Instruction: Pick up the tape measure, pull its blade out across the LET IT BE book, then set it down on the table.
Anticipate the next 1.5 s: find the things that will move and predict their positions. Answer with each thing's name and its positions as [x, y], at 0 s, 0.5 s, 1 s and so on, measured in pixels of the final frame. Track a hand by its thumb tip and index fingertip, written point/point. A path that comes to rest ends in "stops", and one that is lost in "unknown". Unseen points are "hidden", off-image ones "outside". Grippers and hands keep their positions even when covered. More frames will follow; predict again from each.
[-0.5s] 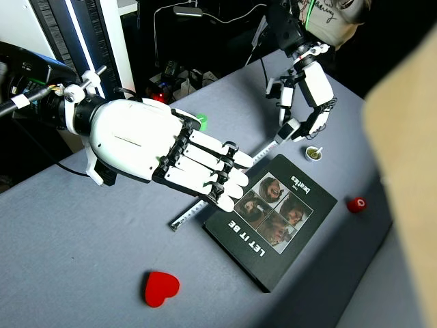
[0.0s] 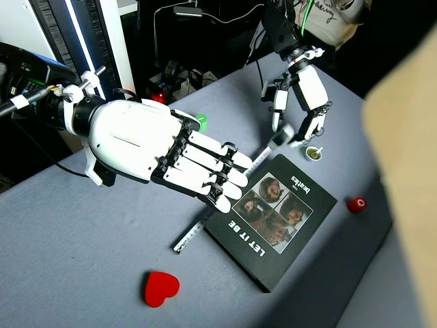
left robot hand: [197, 125]/[251, 163] [196, 124]/[249, 163] [190, 144]/[249, 191] [176, 174]/[203, 199]
right robot hand: [275, 130]/[292, 144] [274, 132]/[299, 148] [291, 129]/[334, 156] [253, 126]/[275, 151]

